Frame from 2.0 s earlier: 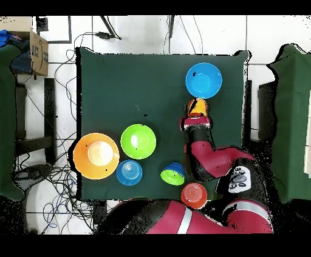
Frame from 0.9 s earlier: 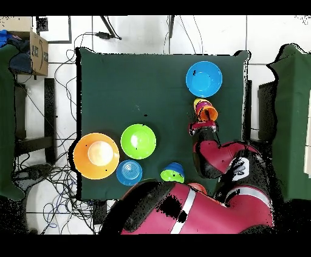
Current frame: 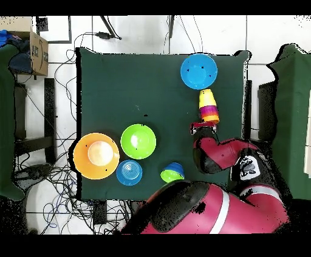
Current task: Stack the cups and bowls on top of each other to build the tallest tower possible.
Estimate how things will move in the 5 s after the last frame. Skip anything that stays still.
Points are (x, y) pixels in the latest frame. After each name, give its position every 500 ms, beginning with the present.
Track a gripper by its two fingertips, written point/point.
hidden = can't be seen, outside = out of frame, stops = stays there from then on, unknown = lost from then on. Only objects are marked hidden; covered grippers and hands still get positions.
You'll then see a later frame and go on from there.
orange cup: (209, 114) (209, 114) (209, 114) (210, 120) (210, 121) (209, 121) (207, 123) (205, 128) (202, 134) (201, 138) (201, 141)
nested yellow, purple and pink cups: (207, 103) (208, 103) (208, 102) (210, 108) (210, 110) (210, 110) (208, 114) (205, 120) (203, 126) hidden hidden
gripper: (201, 114)/(201, 114) (201, 113)/(201, 113) (201, 114)/(201, 114) (202, 119)/(202, 119) (201, 118)/(201, 118) (201, 118)/(201, 118) (199, 122)/(199, 122) (196, 127)/(196, 127) (195, 132)/(195, 133) (194, 136)/(194, 136) (194, 136)/(194, 137)

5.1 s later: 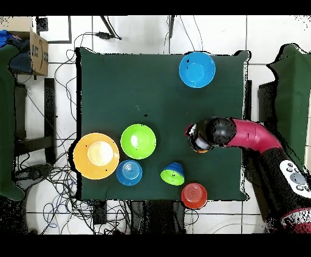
orange cup: (201, 142) (201, 141) (201, 140) (200, 139) (200, 138) (199, 137) (200, 136) (201, 133) (202, 130) (203, 129) (202, 126)
gripper: (194, 136)/(194, 136) (194, 135)/(194, 135) (194, 134)/(194, 134) (193, 132)/(193, 132) (193, 131)/(193, 131) (193, 130)/(193, 130) (194, 128)/(194, 128) (195, 125)/(195, 125) (195, 123)/(196, 123) (195, 121)/(196, 122) (188, 120)/(196, 125)

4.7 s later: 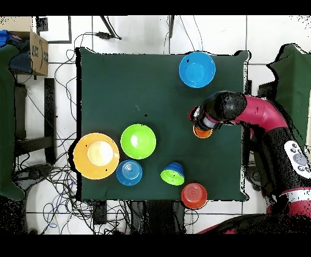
gripper: (194, 121)/(197, 123) (188, 120)/(196, 125) (188, 120)/(196, 125) (192, 123)/(201, 127) (194, 127)/(203, 130) (194, 130)/(203, 134) stops

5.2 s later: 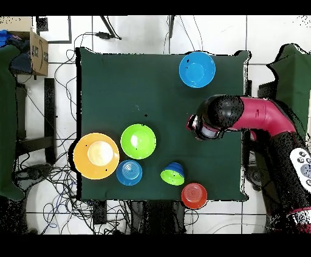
gripper: (194, 129)/(203, 133) (191, 132)/(201, 137) (183, 149)/(193, 153) (179, 158)/(189, 162) (177, 165)/(186, 169) (175, 180)/(184, 183) (172, 189)/(181, 189) (173, 188)/(182, 186) (175, 179)/(183, 177) (182, 173)/(192, 173) (189, 181)/(198, 180)

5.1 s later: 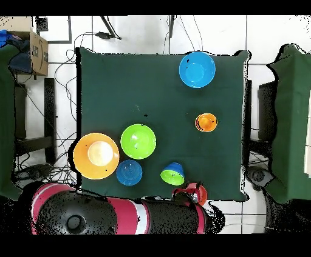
small green bowl: (173, 176) (173, 176) (173, 176) (173, 176) (173, 176) (173, 176) (173, 176) (172, 175) (168, 171) stops
small dark blue bowl: (173, 171) (173, 171) (173, 171) (173, 171) (173, 171) (173, 171) (173, 171) (173, 170) (169, 166) (168, 165) (166, 166)
gripper: (189, 182)/(198, 181) (186, 182)/(195, 181) (181, 180)/(189, 179) (179, 182)/(187, 181) (181, 190)/(189, 189) (180, 194)/(187, 193) (176, 194)/(184, 193) (174, 186)/(181, 185) (170, 176)/(177, 175) (170, 174)/(178, 173) (179, 175)/(179, 175)

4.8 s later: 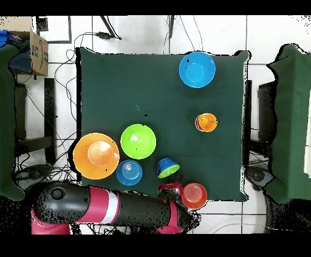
small green bowl: (169, 170) (169, 167) (169, 162) (167, 156) (165, 153) (166, 154) (166, 154) (165, 153) (163, 150) (162, 153) (162, 154)
small dark blue bowl: (167, 166) (165, 166) (165, 162) (164, 158) (163, 156) (163, 157) (163, 157) (163, 156) (159, 151) stops
gripper: (171, 174)/(178, 173) (179, 175)/(179, 175) (179, 175)/(179, 175) (172, 174)/(172, 174) (173, 175)/(180, 175) (171, 177)/(180, 176) (168, 172)/(177, 172) (171, 165)/(180, 166) (161, 160)/(170, 161) (151, 160)/(159, 162) (149, 159)/(158, 161)

